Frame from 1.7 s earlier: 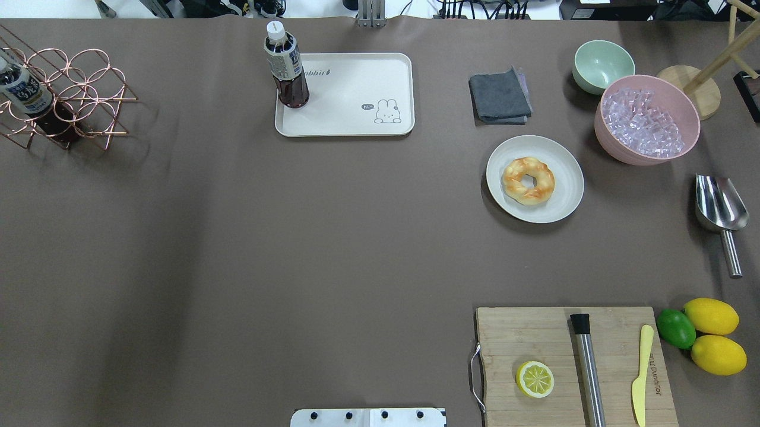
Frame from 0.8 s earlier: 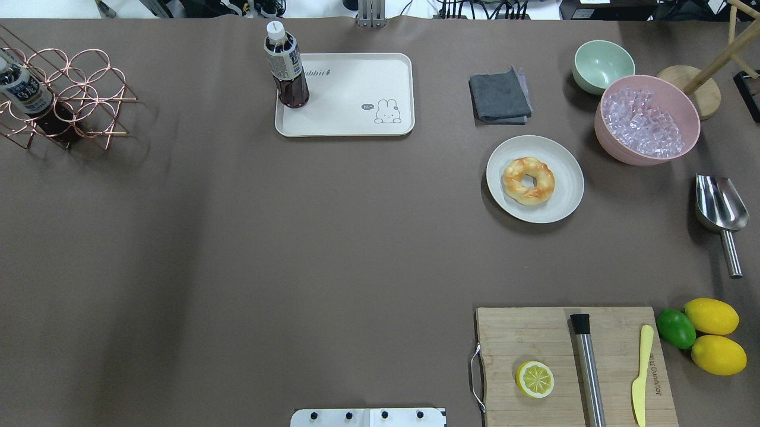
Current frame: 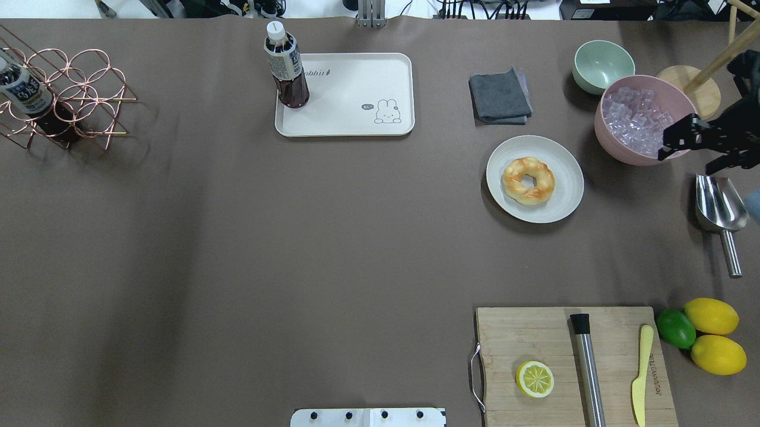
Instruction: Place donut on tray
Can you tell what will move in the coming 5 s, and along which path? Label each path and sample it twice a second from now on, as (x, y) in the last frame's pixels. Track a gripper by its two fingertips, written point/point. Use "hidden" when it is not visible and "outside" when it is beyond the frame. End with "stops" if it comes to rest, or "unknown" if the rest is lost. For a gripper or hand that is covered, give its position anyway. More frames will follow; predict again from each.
white round plate: (534, 179) (534, 179) (534, 179) (534, 179) (534, 179) (534, 179) (534, 179) (533, 180) (524, 174) (513, 167) (484, 147)
golden glazed donut: (528, 180) (528, 180) (528, 180) (528, 180) (528, 180) (528, 180) (528, 180) (527, 180) (519, 175) (508, 169) (479, 150)
black robot gripper: (660, 157)/(708, 172) (585, 168)/(629, 184) (565, 180)/(607, 197) (555, 190)/(595, 206) (555, 192)/(594, 208) (556, 195)/(591, 210) (556, 196)/(583, 210) (564, 198)/(572, 202) (560, 191)/(564, 193) (552, 182)/(556, 184) (523, 165)/(528, 167)

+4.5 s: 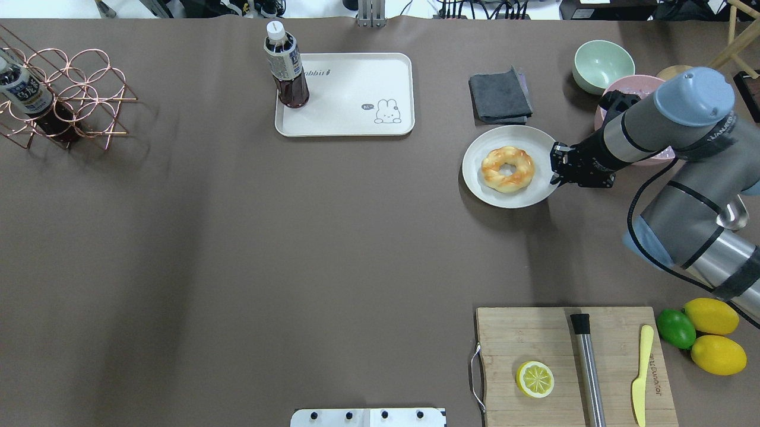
white round plate: (512, 166) (482, 146) (429, 116) (382, 95) (359, 89) (355, 83) (353, 82) (352, 88) stops
golden glazed donut: (507, 168) (477, 148) (425, 119) (380, 98) (356, 93) (351, 85) (350, 84) (348, 89) stops
black robot gripper: (551, 181)/(556, 184) (521, 164)/(526, 166) (466, 136)/(470, 139) (416, 115)/(420, 119) (388, 112)/(391, 115) (378, 109)/(381, 113) (374, 110)/(377, 113) (370, 112)/(377, 120) (369, 106)/(389, 130) (396, 109)/(432, 140) (480, 117)/(522, 141)

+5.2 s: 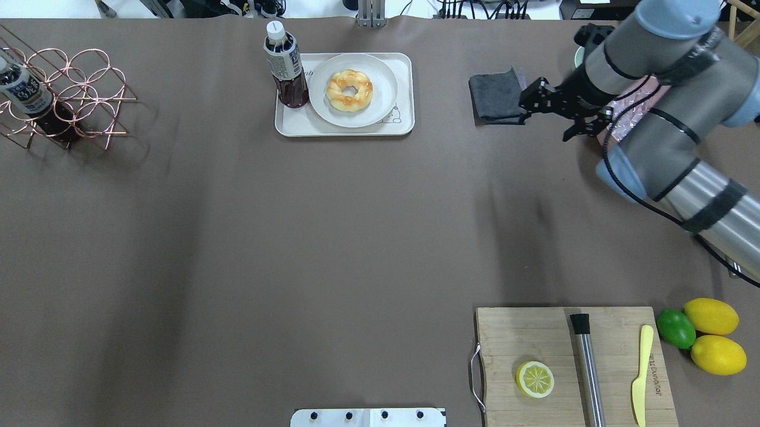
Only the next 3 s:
black robot gripper: (521, 119)/(564, 140) (630, 155)/(678, 166) (726, 203)/(751, 214) outside outside outside outside

